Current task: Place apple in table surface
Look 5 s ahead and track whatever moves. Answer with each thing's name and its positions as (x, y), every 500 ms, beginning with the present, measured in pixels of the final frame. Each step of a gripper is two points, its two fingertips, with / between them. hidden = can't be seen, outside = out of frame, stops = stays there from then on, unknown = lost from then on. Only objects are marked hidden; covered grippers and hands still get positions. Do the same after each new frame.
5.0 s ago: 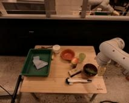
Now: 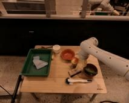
red-yellow apple: (75, 61) (75, 61) (75, 61) (75, 61) (75, 61) (75, 61) (75, 61) (75, 61) (74, 60) (74, 59) (73, 58)
robot's right gripper: (84, 67)/(78, 56) (83, 67)/(77, 56) (83, 67)/(76, 57) (82, 66)/(74, 56) (81, 65)/(73, 56) (80, 66)/(72, 56) (78, 65)/(73, 59) (76, 63)/(75, 62) (76, 62)/(75, 61) (76, 60)/(75, 60) (75, 59)/(74, 58)

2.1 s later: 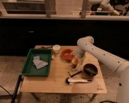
red-yellow apple: (75, 61) (75, 61) (75, 61) (75, 61) (74, 60) (74, 59) (72, 58) (68, 60) (65, 62) (61, 65) (58, 68)
robot's right gripper: (80, 65)/(72, 56) (80, 66)/(72, 57) (78, 65)/(74, 60) (76, 62)/(75, 62) (76, 62)/(75, 61) (76, 60)/(75, 59) (74, 59)/(73, 59) (70, 61)/(69, 60) (65, 64)/(64, 64) (63, 67)/(62, 67) (60, 70)/(59, 69)

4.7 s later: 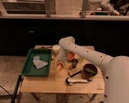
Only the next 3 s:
red-yellow apple: (60, 66) (57, 70) (57, 71) (56, 71) (56, 72) stops
robot's right gripper: (61, 68)/(60, 68) (59, 70)/(58, 70) (59, 72)/(58, 71) (62, 73)/(54, 72) (64, 73)/(51, 71) (64, 73)/(51, 71) (64, 72)/(52, 69)

